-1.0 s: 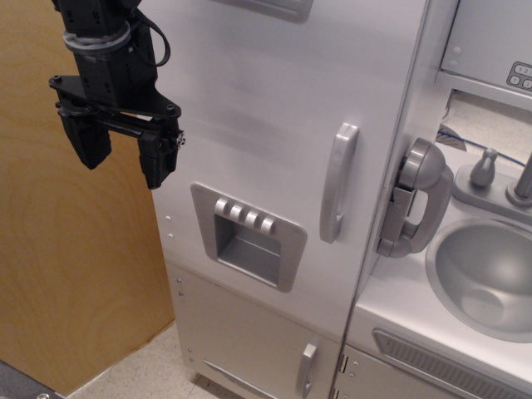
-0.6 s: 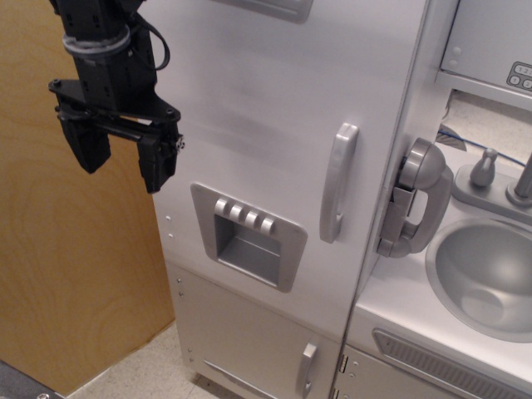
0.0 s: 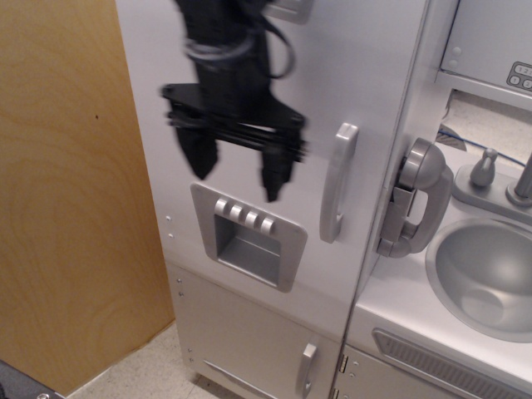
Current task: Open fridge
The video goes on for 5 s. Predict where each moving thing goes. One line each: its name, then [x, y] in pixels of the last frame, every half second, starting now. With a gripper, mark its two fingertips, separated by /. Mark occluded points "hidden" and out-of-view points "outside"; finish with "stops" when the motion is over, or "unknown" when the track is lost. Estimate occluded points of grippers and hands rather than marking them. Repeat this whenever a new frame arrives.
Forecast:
white fridge door with handle and dispenser: [268, 145] [268, 145] [268, 145] [268, 145] [268, 145] [256, 155] [245, 164] [236, 169] [231, 172] stops
black robot gripper: [202, 180]/[271, 201] [273, 193]/[343, 221] [277, 198]/[344, 222] [286, 209]/[348, 231] [306, 200]/[357, 220] [276, 225]/[312, 241] [246, 249]/[268, 262] [258, 290]/[311, 324] [303, 323]/[377, 370] [379, 311]/[457, 354] [355, 251]/[428, 280]

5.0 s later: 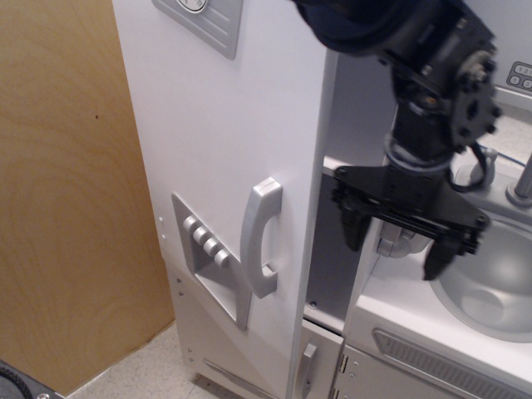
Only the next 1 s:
white fridge door with handle and dispenser: [231, 172] [198, 185] [131, 204]
black robot gripper: [355, 251]/[428, 280] [277, 257]/[348, 291] [169, 242]/[235, 277]

